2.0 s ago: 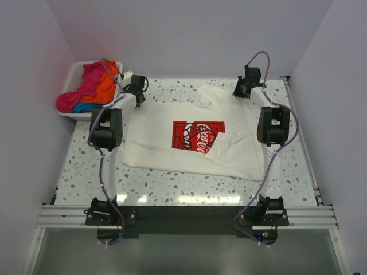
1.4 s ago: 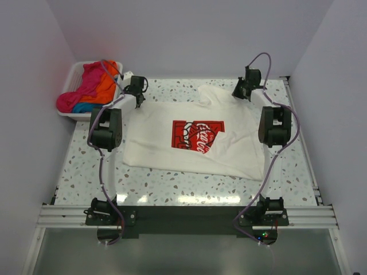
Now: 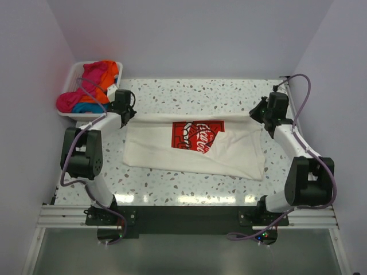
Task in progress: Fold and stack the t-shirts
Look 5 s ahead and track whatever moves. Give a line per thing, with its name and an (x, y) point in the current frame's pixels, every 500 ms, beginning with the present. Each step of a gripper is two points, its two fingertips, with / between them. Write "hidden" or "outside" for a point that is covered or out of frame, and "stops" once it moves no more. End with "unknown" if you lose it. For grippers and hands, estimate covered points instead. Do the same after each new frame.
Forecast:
robot's left gripper: (128, 114)/(128, 113) (126, 125)/(127, 125) (122, 144)/(130, 136) (130, 137)/(139, 130) (136, 139)/(144, 134) stops
robot's right gripper: (251, 112)/(251, 112) (251, 132)/(251, 132) (246, 140)/(256, 147) (240, 120)/(248, 124) (242, 130)/(249, 132) (244, 132)/(244, 132) (243, 138)/(243, 138) (240, 155)/(240, 155) (242, 159)/(242, 159) (239, 159)/(245, 162) (235, 147)/(240, 150)

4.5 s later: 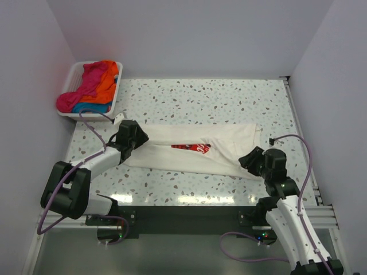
robot's left gripper: (138, 141)/(146, 135) (138, 141)/(147, 135) (138, 141)/(147, 135) (138, 141)/(147, 135) (138, 140)/(147, 135) (138, 142)/(146, 137) (137, 144)/(146, 138) (137, 144)/(146, 138) (136, 145)/(145, 139) (133, 148)/(140, 143) (130, 144)/(137, 139)
robot's right gripper: (239, 159)/(245, 162) (235, 147)/(240, 150) (229, 140)/(233, 141) (224, 140)/(224, 140) (214, 153)/(214, 153) (206, 165)/(206, 165) (207, 169)/(207, 169) (202, 165)/(202, 165) (207, 168)/(207, 168) (210, 170)/(210, 170) (206, 158)/(216, 156)

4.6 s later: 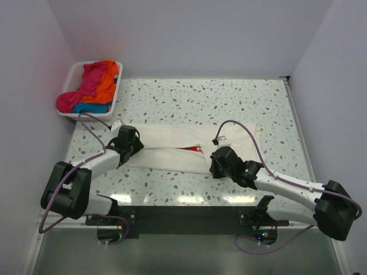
white t-shirt with red logo: (196, 150) (196, 150) (196, 150) (197, 150) (198, 143) (199, 133) (198, 129) (200, 129) (207, 135) (210, 139) (210, 139)
robot's left gripper: (132, 149)/(139, 144) (130, 142)/(138, 137) (136, 140)/(143, 134) (138, 140)/(145, 135) (140, 142)/(146, 138) (156, 155)/(162, 152) (163, 146)/(173, 145) (167, 154)/(171, 155) (186, 170)/(193, 173) (179, 151)/(189, 153) (162, 178)/(169, 179)
robot's right gripper: (210, 170)/(210, 170) (213, 156)/(224, 155) (234, 164)/(240, 165) (234, 162)/(238, 163) (234, 150)/(239, 153) (221, 99)/(229, 102) (220, 104)/(234, 107) (226, 112)/(230, 113) (224, 99)/(236, 101) (225, 96)/(242, 99) (213, 179)/(223, 178)

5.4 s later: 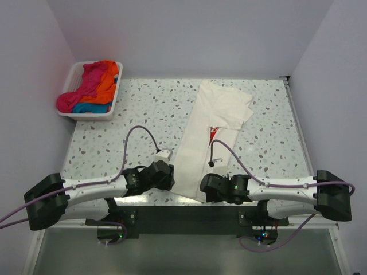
white t-shirt with red logo: (210, 139) (210, 139) (211, 140) (212, 140) (213, 138) (214, 133) (216, 126) (216, 123) (216, 123) (216, 122) (208, 126)
robot's left gripper: (166, 180)/(174, 182) (168, 180)/(172, 181) (168, 179)/(168, 179) (165, 185)/(165, 185) (168, 184)/(168, 184) (181, 156)/(181, 156) (190, 133)/(190, 133) (194, 118)/(194, 118) (180, 112)/(189, 110) (201, 124)/(203, 124) (193, 141)/(194, 141)
robot's right gripper: (207, 195)/(217, 194) (209, 199)/(212, 198) (217, 200)/(217, 200) (217, 202)/(217, 202) (218, 195)/(218, 195) (222, 171)/(222, 171) (230, 146)/(230, 146) (235, 137)/(235, 137) (235, 122)/(248, 128) (217, 142)/(226, 144) (213, 144)/(220, 146)

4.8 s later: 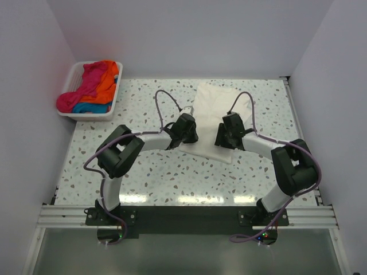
white t-shirt with red logo: (216, 122) (196, 133) (190, 145) stops
robot's left gripper: (196, 138)/(197, 138) (180, 157)/(182, 157) (169, 170)/(174, 169) (170, 165)/(177, 165) (169, 165)/(176, 165) (168, 167)/(176, 167) (168, 169)/(175, 169) (168, 171)/(175, 171) stops
robot's right gripper: (215, 144)/(223, 145) (201, 154)/(209, 153) (205, 151)/(219, 152) (201, 111)/(209, 111) (220, 125)/(227, 125) (217, 122)/(221, 123) (218, 123)/(218, 123) (206, 119)/(206, 119) (196, 125)/(196, 125) (195, 120)/(195, 120) (196, 116)/(196, 116)

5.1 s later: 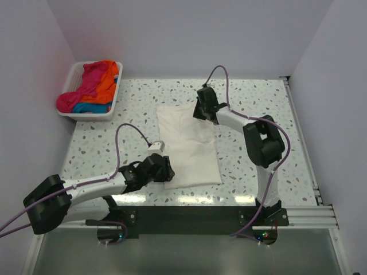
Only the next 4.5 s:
robot's left gripper: (166, 173)/(174, 173) (166, 173)/(174, 173) (163, 171)/(172, 171) (159, 177)/(168, 176) (162, 186)/(170, 183) (162, 186)/(168, 184) (164, 186)/(167, 185) (166, 186)/(166, 186) (166, 187)/(166, 187) (167, 164)/(167, 164)
robot's right gripper: (195, 114)/(195, 114) (194, 113)/(194, 113) (194, 114)/(208, 116) (217, 169)/(223, 170) (220, 174)/(225, 176) (218, 180)/(224, 183) (217, 181)/(218, 182) (218, 182)/(218, 182) (219, 183)/(219, 183) (219, 161)/(219, 161)

